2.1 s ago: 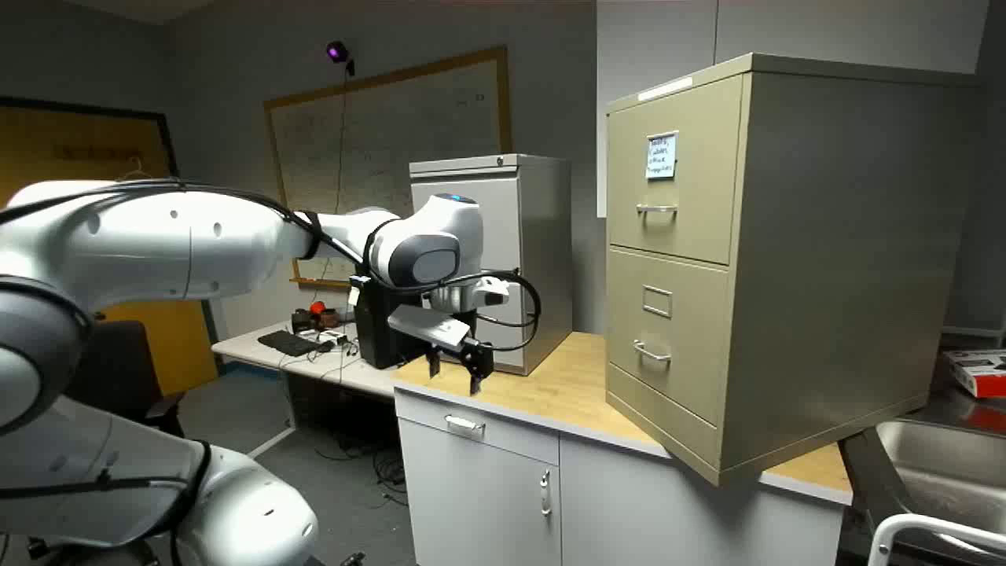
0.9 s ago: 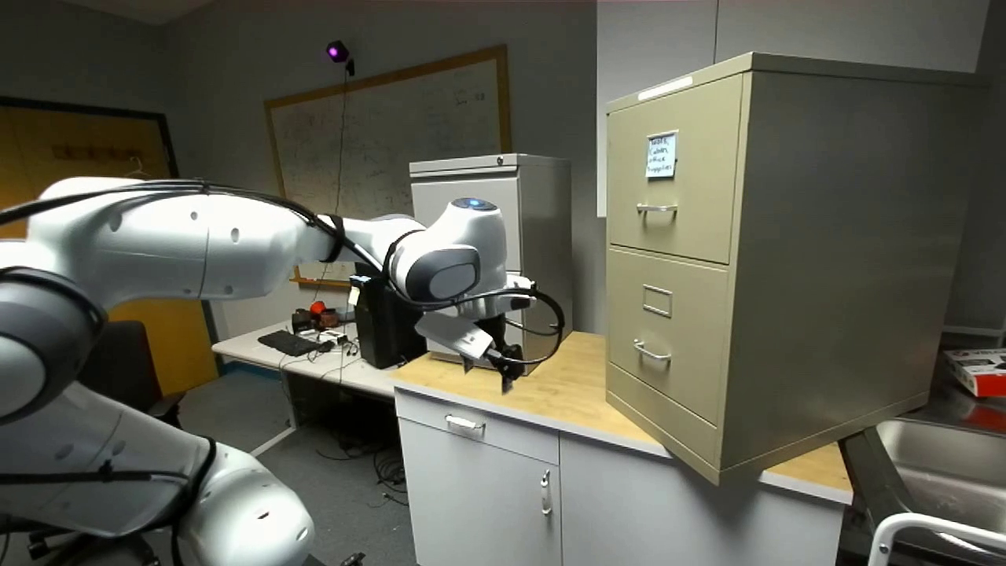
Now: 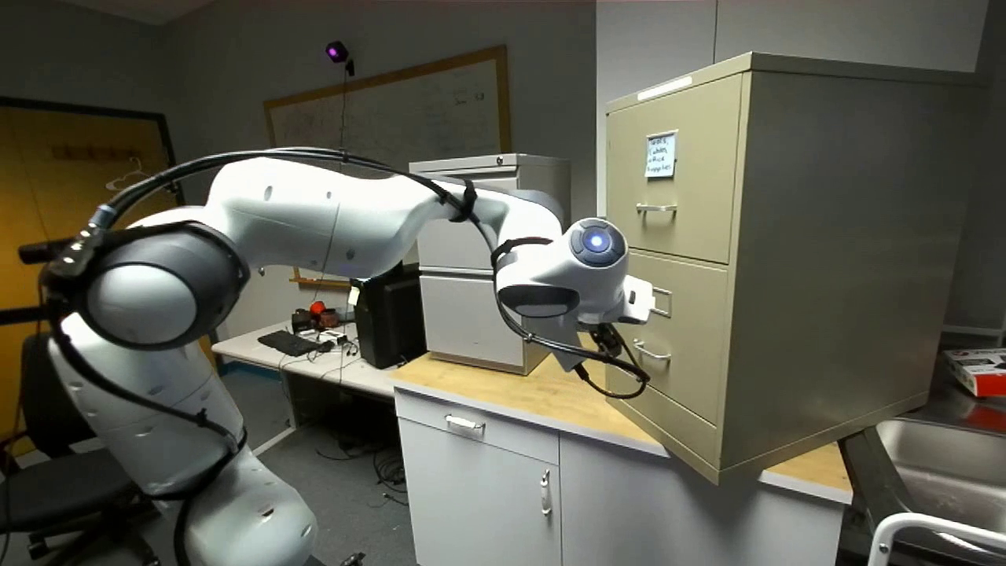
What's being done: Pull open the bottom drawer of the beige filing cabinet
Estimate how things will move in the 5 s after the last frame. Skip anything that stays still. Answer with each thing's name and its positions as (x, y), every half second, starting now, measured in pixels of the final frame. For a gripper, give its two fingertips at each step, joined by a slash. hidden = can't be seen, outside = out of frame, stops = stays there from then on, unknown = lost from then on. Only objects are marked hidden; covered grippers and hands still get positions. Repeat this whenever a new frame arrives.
gripper: (602, 351)/(577, 316) (637, 342)/(618, 305) (660, 361)/(644, 323) (664, 371)/(653, 333) (660, 394)/(651, 356) (658, 376)/(653, 356) (665, 359)/(662, 354) (650, 323)/(648, 321) (645, 354)/(630, 333) (652, 381)/(637, 342) (666, 377)/(656, 336)

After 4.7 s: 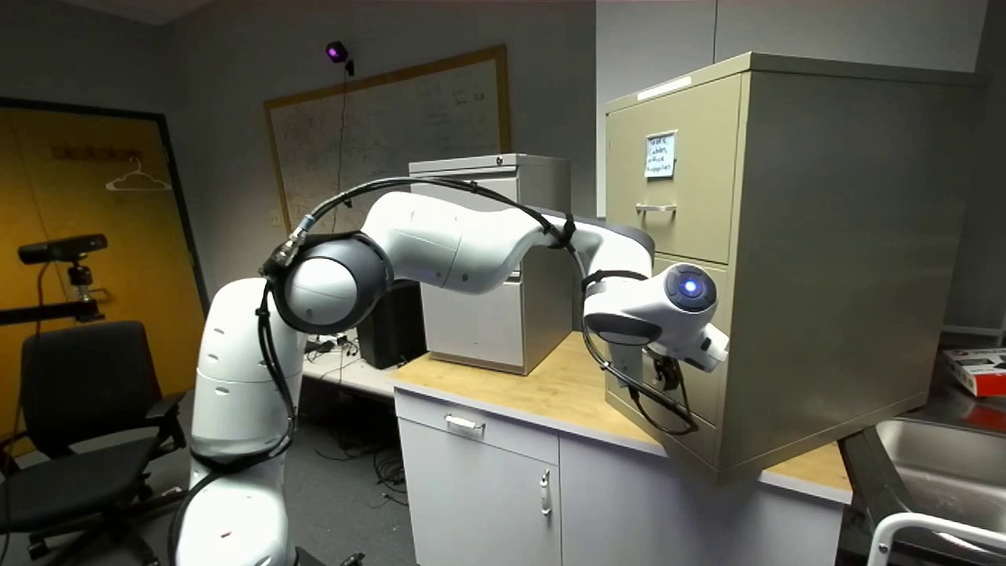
beige filing cabinet drawer: (663, 332) (663, 332) (663, 332) (663, 332) (663, 332) (663, 332) (663, 332) (663, 333) (659, 336) (656, 340) (641, 348)
gripper: (660, 379)/(648, 339) (665, 379)/(656, 339) (660, 393)/(653, 355) (662, 393)/(656, 358) (663, 373)/(660, 358) (664, 364)/(661, 359) (664, 364)/(661, 359) (664, 363)/(661, 358) (662, 363)/(658, 358) (645, 368)/(642, 363) (610, 377)/(607, 371)

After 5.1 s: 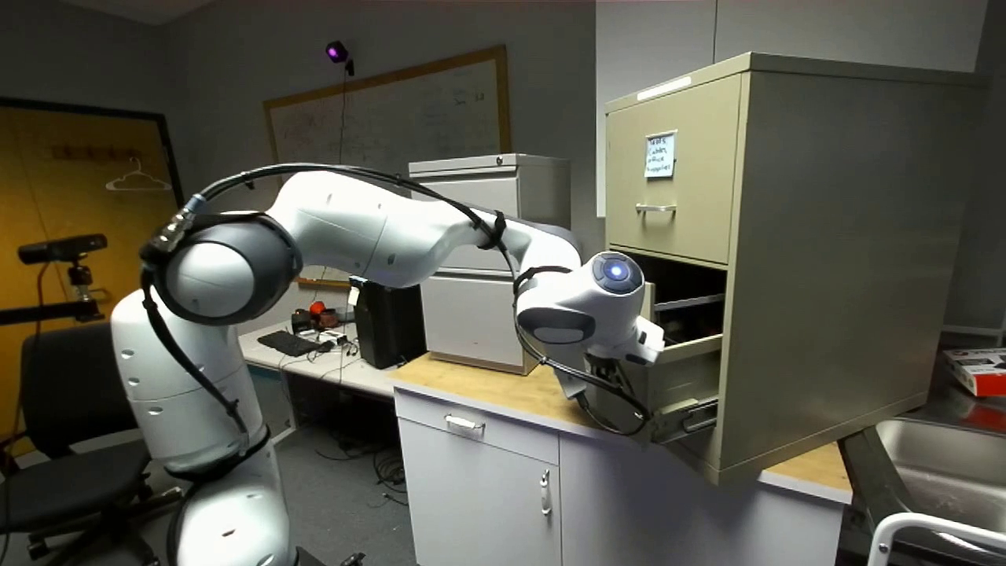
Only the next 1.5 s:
beige filing cabinet drawer: (637, 351) (620, 358) (606, 363) (606, 363)
gripper: (598, 381)/(595, 374) (551, 394)/(548, 387) (523, 423)/(511, 394) (527, 414)/(504, 375)

